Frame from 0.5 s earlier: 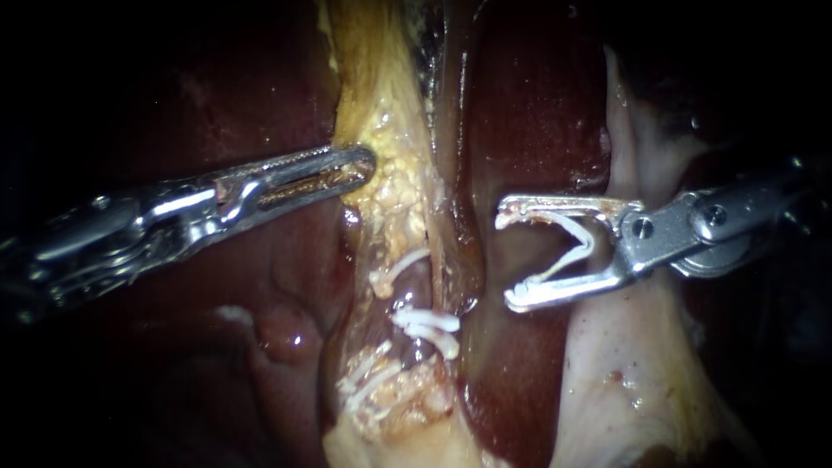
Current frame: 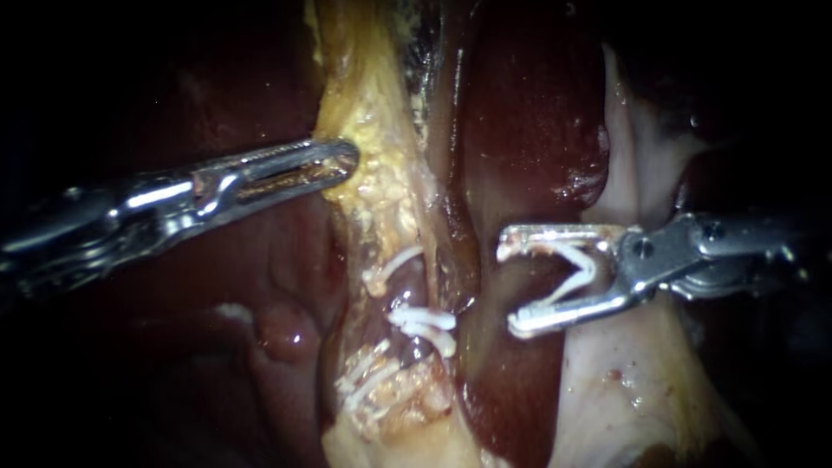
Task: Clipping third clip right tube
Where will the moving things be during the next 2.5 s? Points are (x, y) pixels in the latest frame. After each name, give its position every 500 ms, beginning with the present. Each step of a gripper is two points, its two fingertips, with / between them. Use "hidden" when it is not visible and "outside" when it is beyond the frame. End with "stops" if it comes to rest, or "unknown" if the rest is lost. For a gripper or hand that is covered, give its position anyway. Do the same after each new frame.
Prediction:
white surgical clip: (556, 276) (502, 289) (437, 274) (409, 280) (405, 283) (394, 287)
yellowish gallbladder: (377, 127) (354, 125) (335, 122) (331, 122) stops
thin pinkish tube (cystic artery): (433, 276) (419, 274) (394, 272) stops
left gripper: (356, 151)/(355, 165) (286, 144)/(285, 159) (272, 159)/(270, 173) (267, 157)/(265, 172) stops
right gripper: (501, 241)/(512, 326) (452, 264)/(458, 331) (390, 252)/(397, 311) (367, 259)/(370, 313) (362, 268)/(364, 310) (352, 285)/(352, 308)

